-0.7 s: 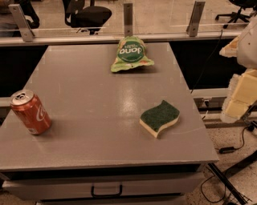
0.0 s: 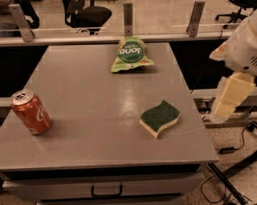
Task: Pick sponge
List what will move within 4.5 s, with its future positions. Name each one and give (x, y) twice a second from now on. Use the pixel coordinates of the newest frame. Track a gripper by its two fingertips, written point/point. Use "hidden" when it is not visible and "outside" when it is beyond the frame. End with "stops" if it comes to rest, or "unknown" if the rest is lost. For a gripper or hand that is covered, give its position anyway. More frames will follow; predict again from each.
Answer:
green and yellow sponge: (160, 119) (160, 119) (160, 119) (160, 119) (160, 119) (159, 119) (159, 114) (160, 105) (161, 92) (161, 84)
robot gripper: (216, 121)/(211, 57) (203, 126)/(196, 67) (190, 132)/(182, 77) (177, 137)/(169, 85) (169, 137)/(162, 92) (164, 132)/(159, 101) (163, 124)/(160, 100) (165, 113)/(162, 91) (168, 101)/(163, 79) (170, 93)/(164, 70)

